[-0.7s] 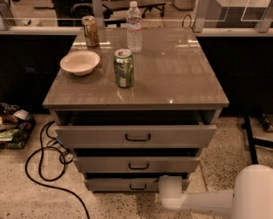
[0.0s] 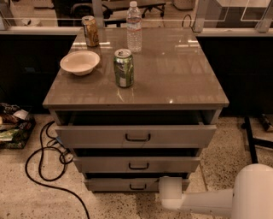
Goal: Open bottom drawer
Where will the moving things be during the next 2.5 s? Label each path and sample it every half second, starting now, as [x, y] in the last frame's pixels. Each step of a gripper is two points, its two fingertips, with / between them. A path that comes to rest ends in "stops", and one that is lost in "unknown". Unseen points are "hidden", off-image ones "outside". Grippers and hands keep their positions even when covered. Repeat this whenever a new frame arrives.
white robot gripper: [155, 181]/[174, 182] [158, 184]/[175, 184] [160, 187]/[173, 187] [158, 187]/[171, 187] stops

